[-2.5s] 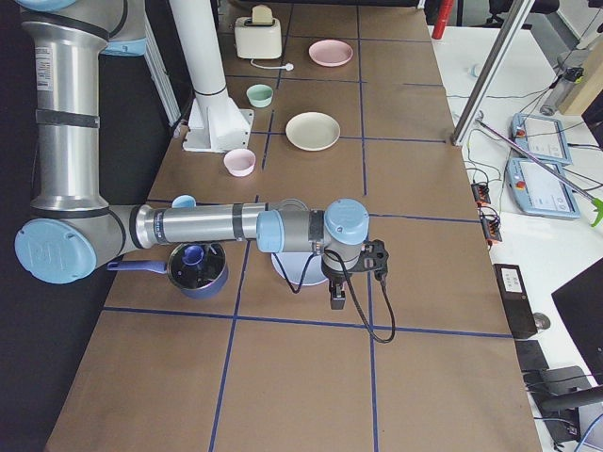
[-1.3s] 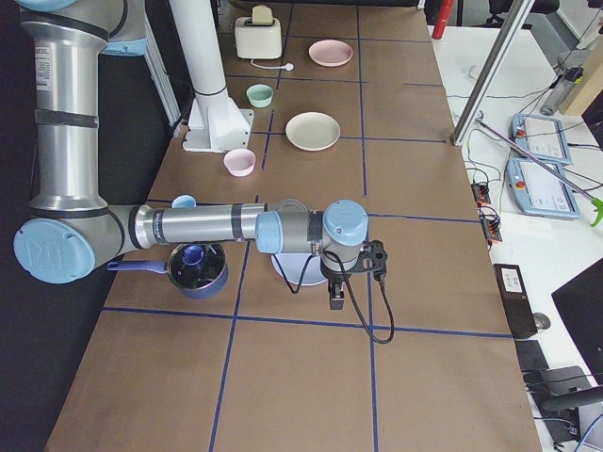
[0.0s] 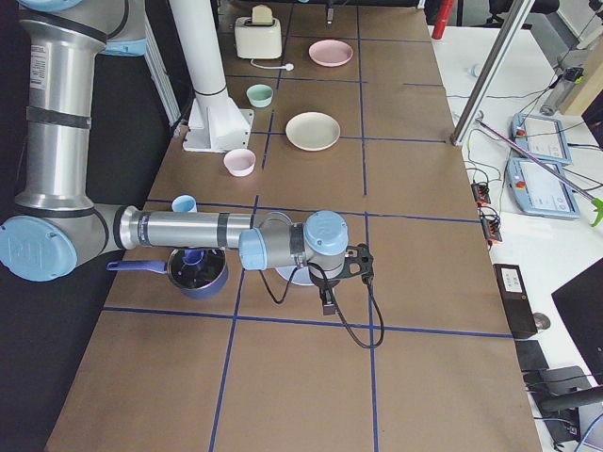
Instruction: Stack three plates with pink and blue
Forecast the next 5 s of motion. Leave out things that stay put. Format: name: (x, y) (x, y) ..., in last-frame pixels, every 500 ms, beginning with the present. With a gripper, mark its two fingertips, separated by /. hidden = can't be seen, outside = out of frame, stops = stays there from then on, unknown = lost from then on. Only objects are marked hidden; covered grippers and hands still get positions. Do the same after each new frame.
pink plate: (331, 53) (331, 53) (331, 56) (332, 68) (332, 79) (325, 100) (315, 124) (313, 130) stops
robot's left gripper: (326, 22)/(326, 29) (327, 38)/(328, 44) (327, 43)/(328, 47) (335, 45)/(335, 46) (333, 64)/(333, 64) (312, 102)/(312, 102) (309, 106)/(308, 108) (323, 86)/(322, 89) (339, 65)/(339, 69) (339, 58)/(340, 63) (339, 56)/(339, 61)
robot's right gripper: (323, 275)/(327, 307) (323, 273)/(327, 306) (323, 273)/(327, 305) (323, 269)/(326, 302) (322, 268)/(325, 300) (322, 267)/(325, 299) (323, 267)/(326, 299) (322, 261)/(323, 291) (318, 261)/(319, 290) (313, 260)/(313, 287) (315, 263)/(314, 288)

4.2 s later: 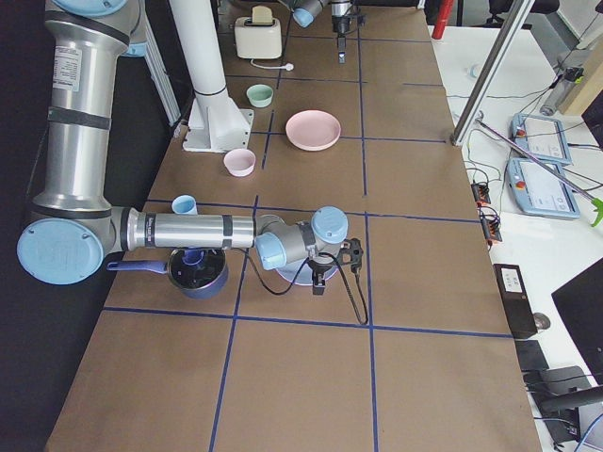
blue plate: (305, 254) (305, 254) (305, 254) (307, 248) (319, 212) (331, 175) (327, 152) (321, 131) (317, 118) (315, 123) (314, 127)
robot's left gripper: (340, 60)/(340, 65) (339, 57)/(339, 62) (339, 56)/(339, 61) (339, 56)/(339, 60) (339, 56)/(339, 60) (339, 51)/(340, 54) (340, 47)/(341, 49) (340, 46)/(341, 49) (340, 47)/(341, 49) (341, 44)/(342, 48) (354, 24)/(351, 31)
robot's right gripper: (315, 260)/(316, 288) (313, 264)/(313, 292) (314, 264)/(313, 288) (312, 272)/(311, 287) (311, 273)/(311, 275) (327, 204)/(327, 205) (319, 135)/(319, 136) (310, 134)/(310, 135) (310, 135)/(309, 139) (320, 135)/(313, 156) (341, 192)/(337, 216)

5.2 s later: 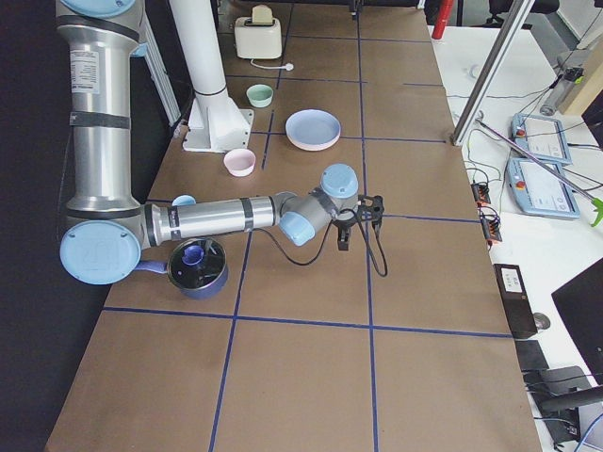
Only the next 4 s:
robot's left gripper: (359, 13)/(353, 21) outside/(348, 4) outside outside outside/(335, 2) outside/(331, 4) outside/(333, 3) stops
robot's right gripper: (347, 219)/(345, 246) (341, 273)/(345, 304) (331, 287)/(336, 321) (318, 289)/(324, 322) (313, 291)/(318, 324) stops

